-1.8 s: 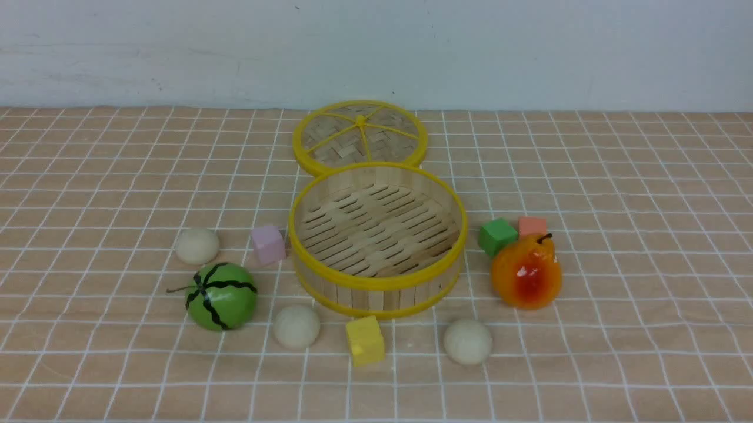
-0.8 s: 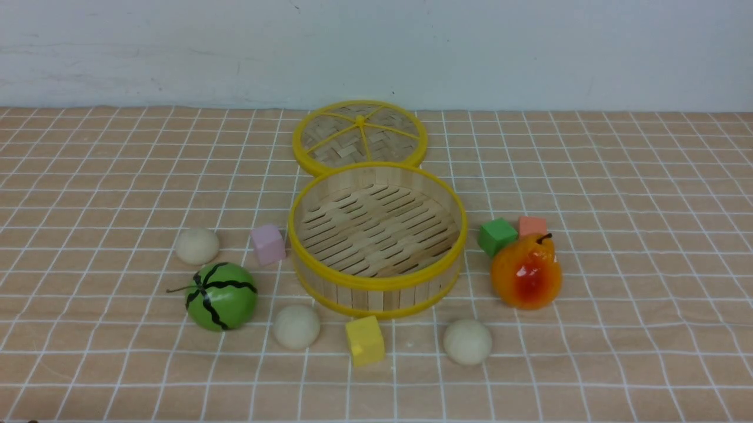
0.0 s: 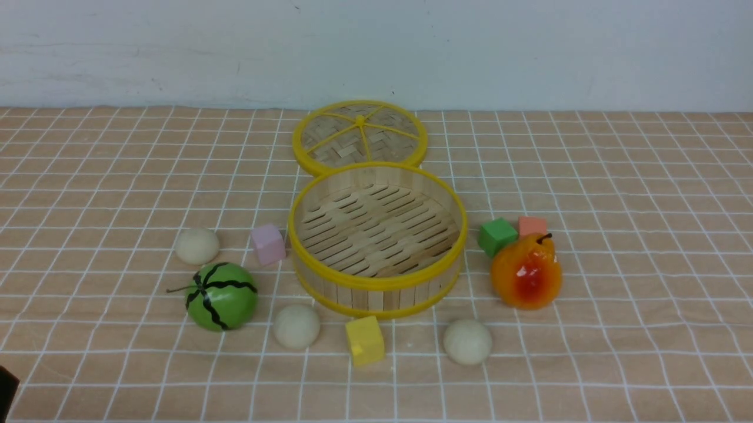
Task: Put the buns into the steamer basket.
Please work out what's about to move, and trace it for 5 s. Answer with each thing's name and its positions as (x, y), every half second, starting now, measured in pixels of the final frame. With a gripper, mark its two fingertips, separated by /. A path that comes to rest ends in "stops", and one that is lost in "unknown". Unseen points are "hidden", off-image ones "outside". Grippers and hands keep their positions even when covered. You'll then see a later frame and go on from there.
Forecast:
white bun: (196, 246) (196, 246) (196, 246) (196, 246) (196, 246) (196, 246) (196, 246) (194, 247) (229, 239) (319, 215) (343, 232)
robot's left gripper: outside/(0, 381) outside outside (1, 290)/(32, 278) (137, 223)/(163, 217) (174, 209)/(196, 209) (191, 224)/(212, 225) (200, 238)/(216, 239) (185, 212)/(185, 212) (319, 181)/(320, 181) (335, 235)/(353, 236)

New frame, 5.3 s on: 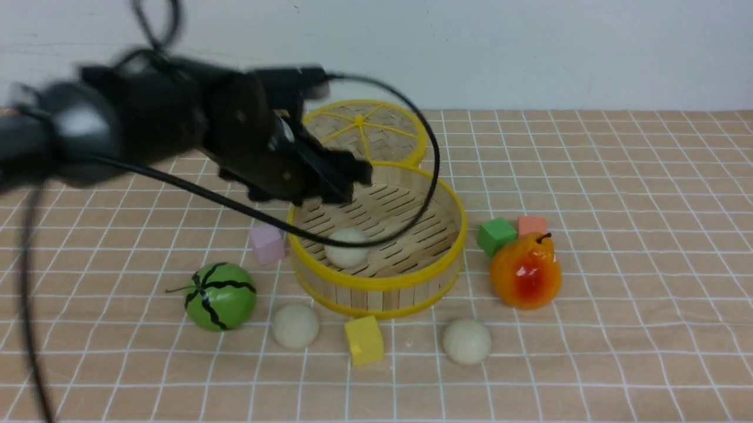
white bun: (296, 325) (296, 325) (296, 325) (296, 325) (302, 300) (353, 187) (411, 218) (409, 247) stops
robot's left gripper: (305, 191)/(351, 192) (202, 196)/(252, 196) (287, 303)/(305, 307) (290, 305)/(308, 310) (308, 313)/(308, 313) (345, 182)/(345, 182) (416, 216)/(417, 216) (406, 233)/(427, 234) (293, 34)/(329, 40) (9, 254)/(9, 254) outside

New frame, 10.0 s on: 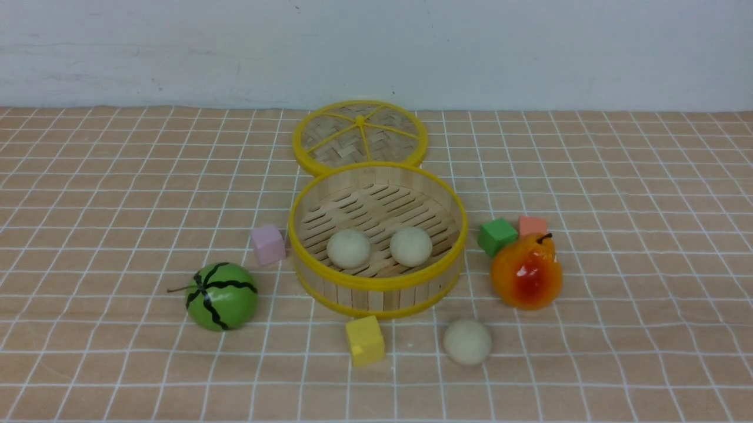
white bun: (467, 341) (467, 341) (467, 341) (467, 342) (467, 344) (447, 277) (398, 163) (382, 201) stops
robot's right gripper: outside (674, 315)/(703, 314) (482, 306)/(505, 298) (451, 332)/(472, 324) (458, 335)/(463, 333) (447, 266)/(449, 265) (402, 148)/(404, 148) (382, 196)/(392, 195) (402, 112)/(431, 106) outside (697, 252)/(698, 252)

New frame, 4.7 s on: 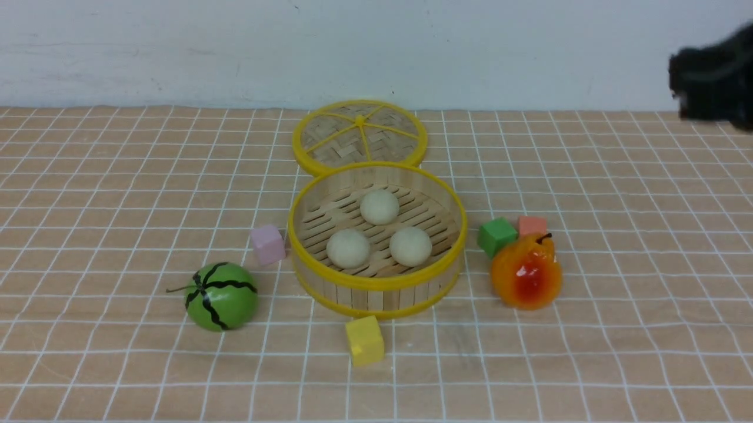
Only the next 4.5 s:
robot's right gripper: (676, 61)/(676, 61) (702, 310)/(702, 310) (717, 307)/(719, 306) (716, 312)/(718, 311) outside outside outside outside stops

